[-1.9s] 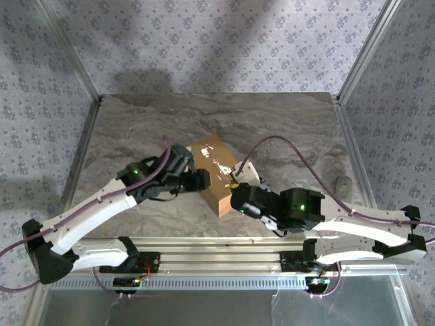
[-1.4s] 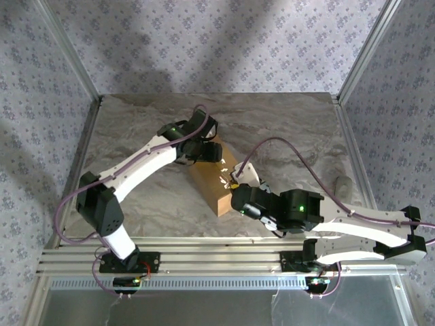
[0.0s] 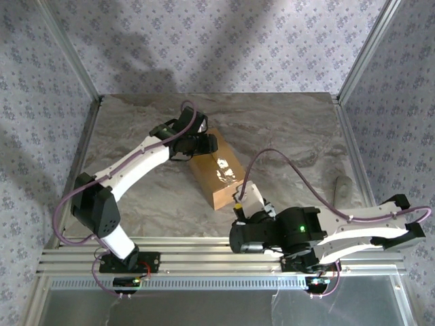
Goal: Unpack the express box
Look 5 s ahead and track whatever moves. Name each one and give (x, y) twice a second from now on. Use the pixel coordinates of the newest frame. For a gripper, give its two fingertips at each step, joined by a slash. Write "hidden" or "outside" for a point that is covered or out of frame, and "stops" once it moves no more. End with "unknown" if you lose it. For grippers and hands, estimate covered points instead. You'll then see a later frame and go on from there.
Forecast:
brown cardboard box: (217, 168) (217, 168) (217, 168) (217, 168) (217, 168) (217, 168) (217, 168) (219, 167) (221, 165) (224, 162) (226, 161)
yellow and black utility knife: (238, 206) hidden (285, 168) (281, 162) (279, 159) (277, 157) hidden hidden hidden hidden hidden
robot's left gripper: (200, 148)/(213, 146) (195, 144)/(211, 141) (184, 169)/(200, 167) (182, 172)/(199, 170) (181, 171)/(197, 169) (180, 170)/(197, 168) (185, 162)/(202, 160) (188, 162)/(204, 160) (192, 160)/(206, 158) stops
robot's right gripper: (239, 205)/(244, 202) (294, 172)/(300, 172) (290, 166)/(295, 166) (284, 159)/(289, 158) (269, 153)/(284, 150) (252, 145)/(269, 144) (226, 156)/(248, 150) (217, 164)/(239, 155) (221, 160)/(242, 152) (225, 158)/(243, 152) (228, 156)/(241, 152)

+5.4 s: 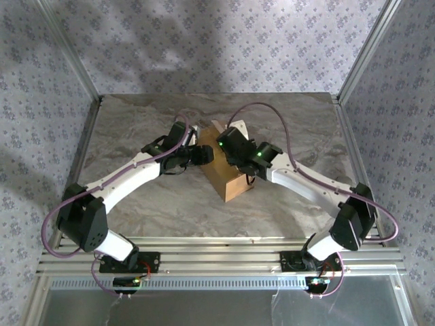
brown cardboard box: (227, 160) (228, 158) (227, 158) (220, 162) (218, 164) (215, 166) (212, 170) (211, 168) (212, 166) (213, 165) (215, 165)
plush doll with striped shirt: hidden (231, 162) (230, 162) (225, 165) (223, 167) (220, 168) stops
robot's left gripper: (197, 159)/(210, 157) (197, 159)/(209, 157) (190, 159)/(205, 157) (189, 152)/(207, 152) (197, 145)/(216, 148) (193, 149)/(211, 154) (188, 155)/(206, 159) (183, 164)/(202, 168) (185, 167)/(203, 171) (185, 161)/(204, 164) (186, 151)/(203, 155)
robot's right gripper: (234, 150)/(247, 146) (255, 144)/(267, 142) (247, 157)/(255, 156) (247, 163)/(251, 163) (243, 167)/(246, 167) (247, 165)/(248, 165) (247, 161)/(247, 161) (246, 155)/(246, 155) (245, 150)/(245, 150) (244, 150)/(244, 150) (238, 171)/(249, 172)

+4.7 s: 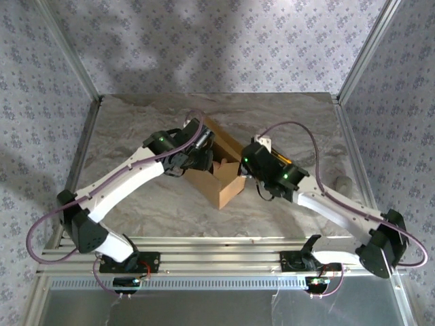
brown cardboard box: (213, 165) (215, 165) (215, 165) (214, 163) (210, 160) (208, 158) (205, 158) (202, 158) stops
plush doll with striped shirt: (217, 169) (217, 168) (217, 168) (215, 167) (214, 165) (213, 163) (210, 162) (208, 162) stops
robot's left gripper: (187, 156)/(205, 160) (186, 150)/(203, 154) (186, 152)/(203, 154) (182, 164)/(192, 163) (179, 170)/(185, 169) (179, 174)/(183, 173) (179, 177)/(181, 177) (187, 184)/(187, 184) (202, 190)/(203, 190) (191, 187)/(203, 186) (157, 160)/(174, 159)
robot's right gripper: (246, 160)/(247, 160) (235, 168)/(250, 170) (232, 154)/(244, 155) (236, 154)/(238, 154) (236, 152)/(237, 152) (236, 149)/(237, 149) (234, 148)/(239, 150) (230, 141)/(236, 144) (220, 133)/(229, 135) (221, 132)/(234, 133) (231, 122)/(250, 122)

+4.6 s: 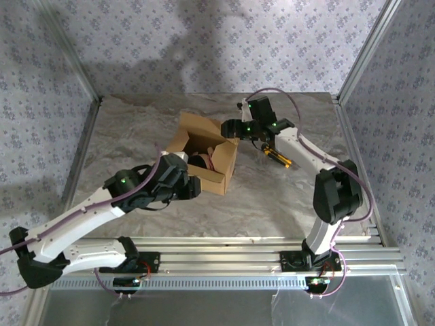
brown cardboard box: (202, 155) (201, 155) (200, 156) (200, 156) (200, 155) (198, 154) (195, 153) stops
robot's left gripper: (186, 187)/(198, 186) (157, 155)/(177, 155) (167, 146)/(187, 152) (167, 150)/(186, 156) (164, 152)/(182, 156) (155, 146)/(175, 147) (143, 148)/(162, 147) (139, 155)/(159, 152) (142, 155)/(161, 151) (136, 148)/(155, 143) (133, 157)/(149, 149)
robot's right gripper: (223, 131)/(237, 131) (230, 127)/(251, 126) (217, 155)/(243, 154) (211, 159)/(238, 158) (214, 161)/(240, 159) (219, 156)/(244, 156) (239, 160)/(263, 162) (250, 162)/(273, 167) (222, 151)/(249, 153) (230, 151)/(252, 153) (233, 156)/(254, 159)

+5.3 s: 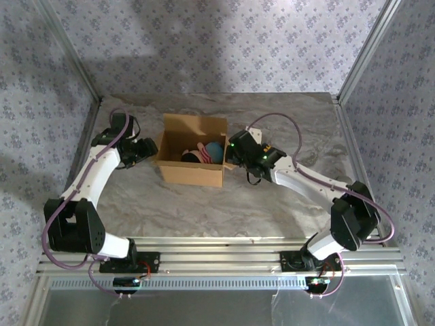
plush doll with striped shirt: (203, 155) (203, 154) (203, 153) (203, 151) hidden (199, 156) (198, 156) (197, 151) (195, 150) (195, 151) (194, 140)
robot's left gripper: (138, 160)/(153, 152) (139, 159)/(154, 150) (135, 149)/(151, 139) (133, 151)/(149, 141) (134, 159)/(150, 149) (134, 160)/(150, 150) (135, 162)/(151, 152) (138, 164)/(154, 154) stops
robot's right gripper: (232, 153)/(253, 156) (232, 148)/(254, 151) (231, 129)/(255, 131) (194, 131)/(214, 128) (190, 156)/(207, 154) (187, 161)/(205, 160) (193, 160)/(194, 160) (193, 155)/(194, 155) (191, 144)/(191, 144) (192, 152)/(193, 152) (190, 131)/(191, 131)

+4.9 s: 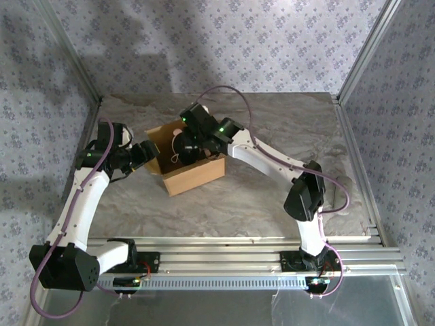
plush doll with striped shirt: (194, 143) (196, 126) (239, 163) (262, 197) (247, 197) (251, 194) stops
robot's left gripper: (140, 163)/(155, 152) (139, 159)/(154, 149) (135, 156)/(150, 146) (131, 160)/(147, 150) (131, 165)/(147, 154) (123, 165)/(141, 154) (92, 148)/(120, 137) (94, 159)/(120, 150) (112, 166)/(136, 159) (124, 159)/(147, 157) (125, 158)/(147, 156)
robot's right gripper: (191, 137)/(191, 137) (196, 118)/(196, 118) (255, 137)/(256, 137) (261, 189)/(262, 189) (241, 186)/(246, 186) (235, 179)/(261, 180) (284, 154)/(311, 161) (295, 162)/(320, 167) (297, 166)/(322, 171) (290, 158)/(314, 160) (291, 156)/(315, 158)

